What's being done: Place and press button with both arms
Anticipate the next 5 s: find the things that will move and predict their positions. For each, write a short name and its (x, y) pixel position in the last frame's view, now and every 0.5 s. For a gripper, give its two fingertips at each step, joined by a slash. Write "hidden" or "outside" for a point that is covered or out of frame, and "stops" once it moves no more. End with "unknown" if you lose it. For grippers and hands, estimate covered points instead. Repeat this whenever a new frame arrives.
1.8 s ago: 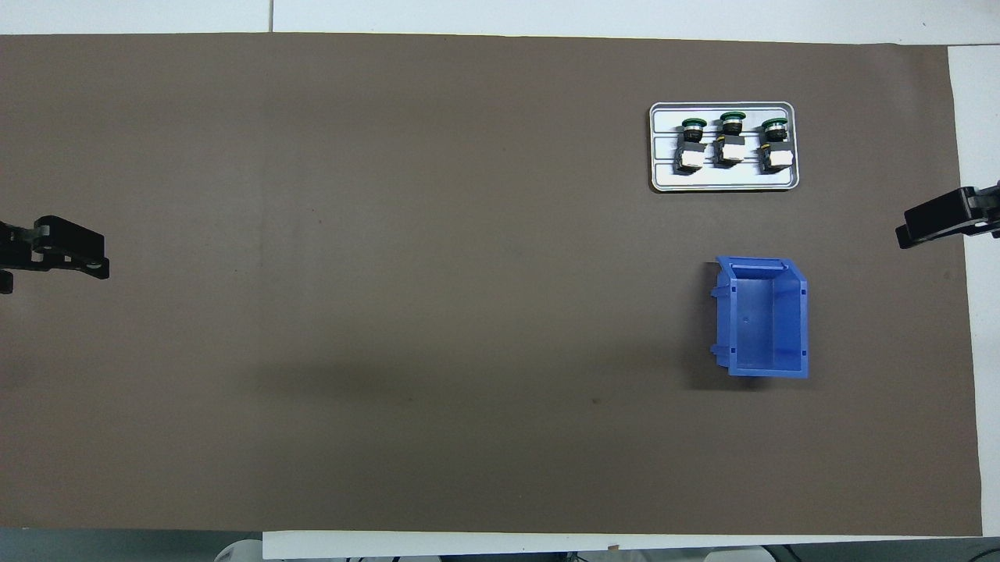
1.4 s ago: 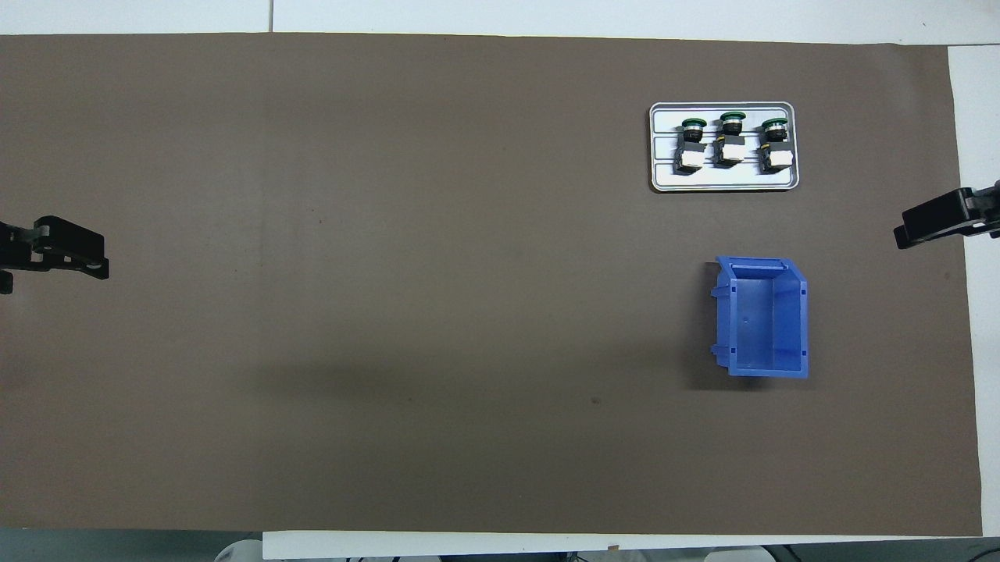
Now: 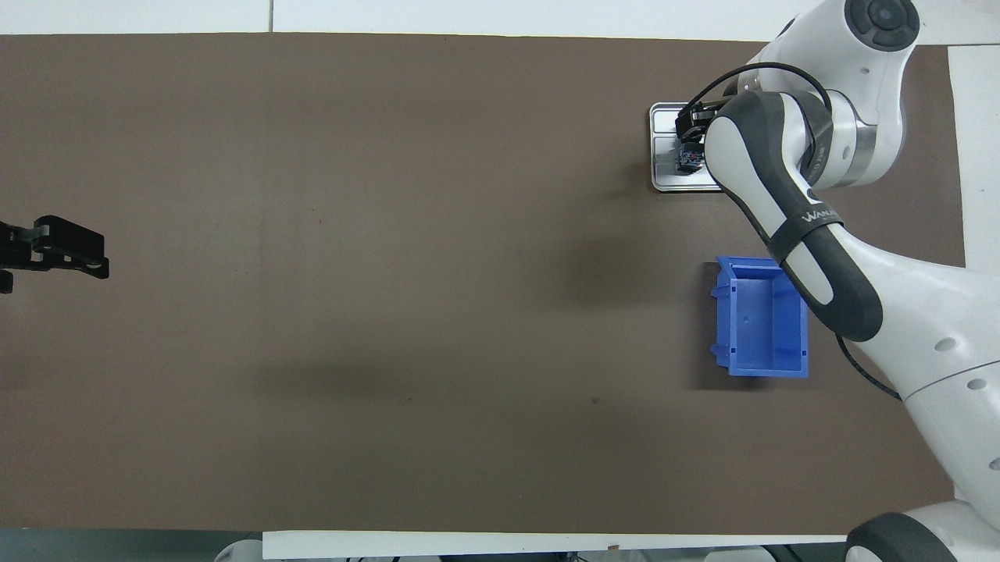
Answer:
robot's right gripper: (728, 133)/(683, 139) (718, 140)/(677, 145) (706, 141)/(666, 147) (706, 146)/(667, 152) (695, 155)/(673, 158) (684, 156)/(660, 158) (572, 218)/(546, 214) (515, 261)/(494, 244) (497, 280)/(489, 257) (493, 296)/(489, 273) (501, 294)/(487, 246)

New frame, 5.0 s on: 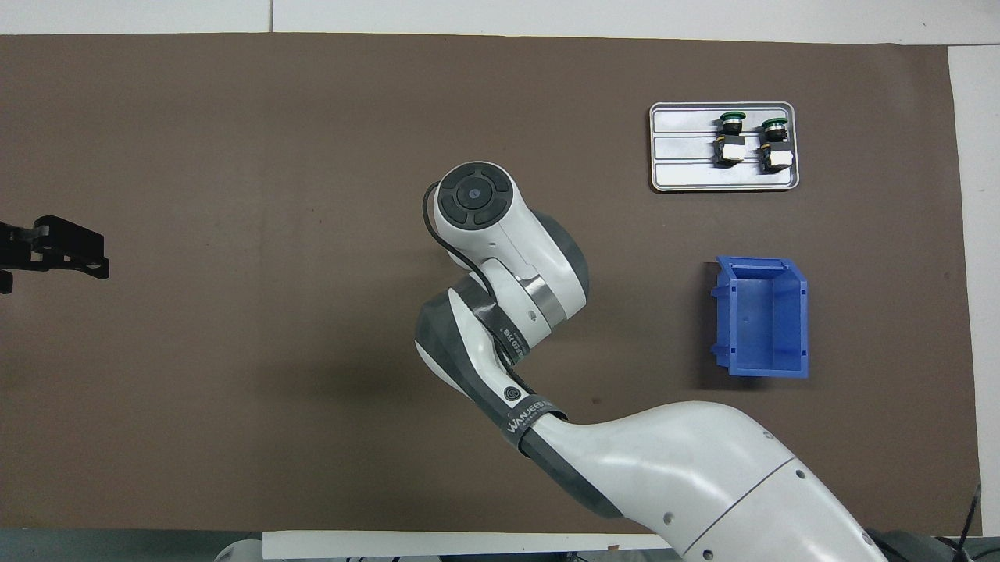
robot's left gripper: (96, 268)/(4, 283) (94, 269)/(3, 283) (95, 269)/(3, 284) (113, 274)/(23, 281) (183, 258)/(100, 288) (297, 244)/(244, 303) (399, 247)/(372, 308) (466, 253)/(451, 310) (498, 246)/(493, 301) (504, 244)/(503, 298) (504, 249)/(504, 297)
robot's right gripper: (500, 296)/(487, 249) (658, 226)/(618, 166) (862, 205)/(783, 171) (979, 219)/(886, 221) (973, 249)/(882, 252) (995, 258)/(905, 257) stops

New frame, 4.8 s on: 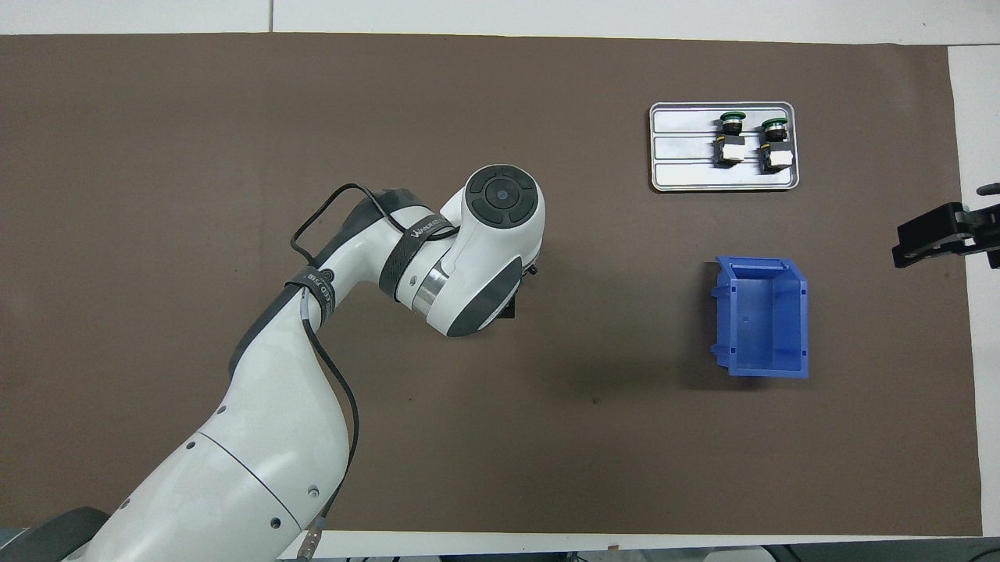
green push button: hidden hidden hidden hidden (450, 236) (447, 237) (443, 237) (431, 242) (427, 261) (429, 274) (425, 270)
robot's left gripper: (503, 248)/(503, 300) (503, 256)/(504, 291) (503, 262)/(504, 283) (504, 260)/(505, 278) (478, 232)/(480, 252) (447, 226)/(450, 247) (443, 219)/(447, 240) (439, 232)/(442, 253) (433, 253)/(434, 274) (439, 260)/(439, 280) (426, 250)/(428, 270)

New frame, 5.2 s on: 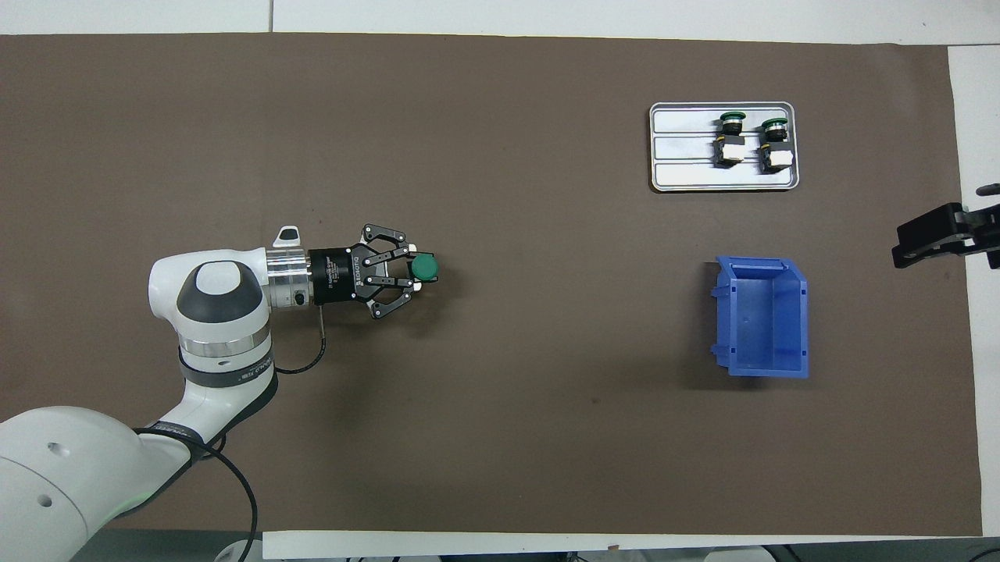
robot's left gripper: (428, 253)/(431, 273) (430, 257)/(432, 277) (429, 257)/(432, 277) (413, 240)/(421, 286) (406, 228)/(416, 285) (406, 224)/(415, 285) (394, 223)/(393, 288) (385, 232)/(363, 292) (363, 223)/(323, 273) (382, 253)/(357, 274) (397, 270)/(394, 272)

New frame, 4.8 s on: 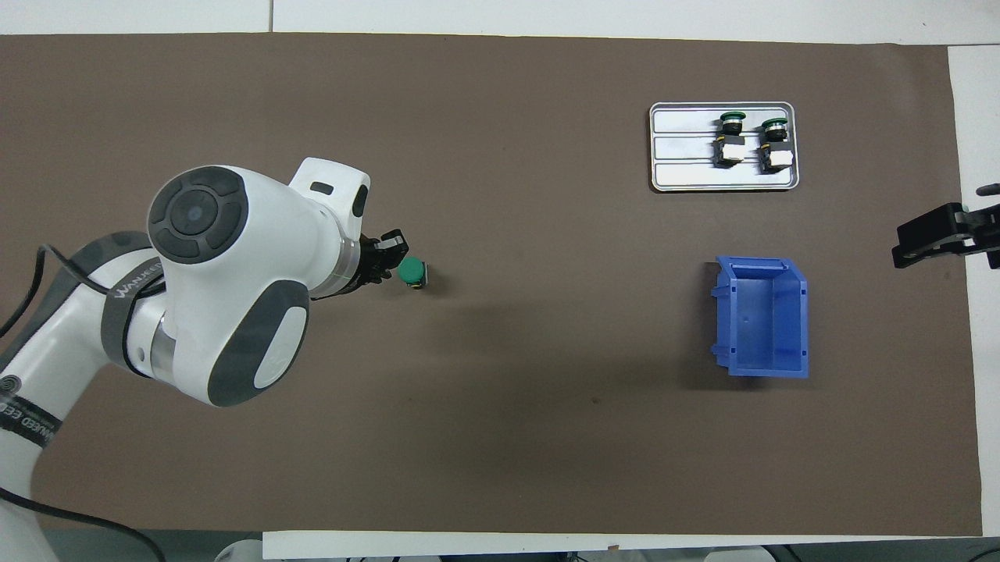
robot's left gripper: (383, 268)/(373, 274) (405, 266)/(403, 267) (408, 264)/(407, 264) (408, 265)/(408, 265) (409, 265)/(409, 265) (410, 265)/(408, 265) (390, 229)/(349, 250) (275, 222)/(210, 251) (157, 247)/(79, 271) (70, 250)/outside (29, 240)/outside
robot's right gripper: (991, 259)/(900, 259) (991, 259)/(900, 259) (991, 259)/(900, 259) (991, 259)/(900, 259) (991, 259)/(900, 259) (991, 259)/(900, 259) (991, 259)/(900, 259) (932, 230)/(847, 236) (642, 227)/(563, 230) (469, 230)/(407, 229) (438, 249)/(379, 252)

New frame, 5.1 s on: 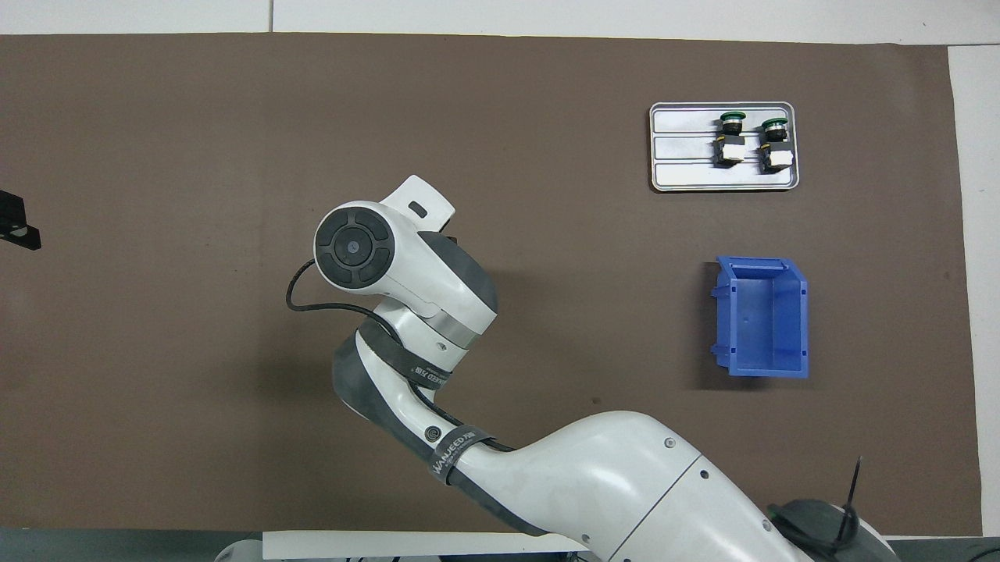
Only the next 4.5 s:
robot's left gripper: (25, 240)/outside (27, 245)/outside (44, 248)/outside (39, 248)/outside (34, 236)/outside (43, 233)/outside (50, 240)/outside (41, 241)/outside stops
robot's right gripper: (437, 252)/(380, 257) (443, 265)/(390, 270) (427, 269)/(403, 271) (481, 231)/(460, 233) (710, 219)/(685, 222) (795, 269)/(772, 272) (775, 287)/(754, 290) (768, 294)/(747, 297) (773, 294)/(742, 297) (786, 285)/(752, 289)

